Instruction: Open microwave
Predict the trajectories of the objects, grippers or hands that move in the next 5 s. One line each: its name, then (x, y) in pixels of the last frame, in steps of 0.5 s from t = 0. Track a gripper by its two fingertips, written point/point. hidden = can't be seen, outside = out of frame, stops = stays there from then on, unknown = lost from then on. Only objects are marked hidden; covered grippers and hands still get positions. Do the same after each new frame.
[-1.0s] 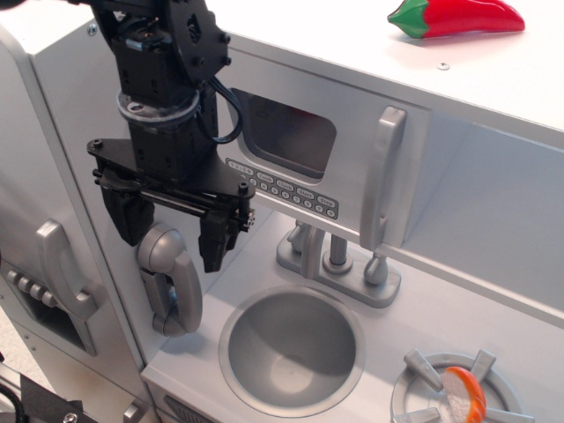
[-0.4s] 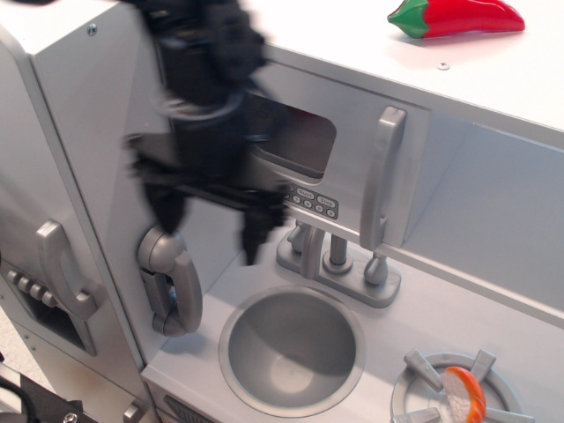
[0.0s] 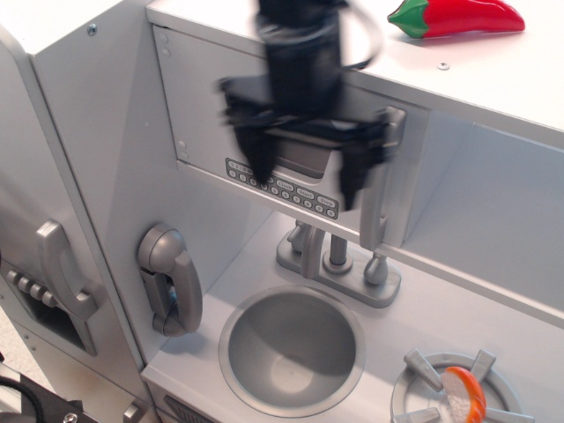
white microwave door with gray handle: (291, 140) (291, 140) (291, 140) (288, 145) (285, 151) (274, 163) (272, 166) (272, 166) (272, 166) (237, 185) (159, 208)
black robot gripper: (263, 182)/(349, 210) (321, 170)/(406, 194) (346, 169)/(420, 189) (341, 189)/(391, 203) (335, 208)/(363, 217) (251, 270)/(314, 304) (350, 335)/(453, 394) (433, 265)/(535, 305) (406, 195)/(502, 219) (309, 220)/(397, 246) (181, 219)/(256, 255)

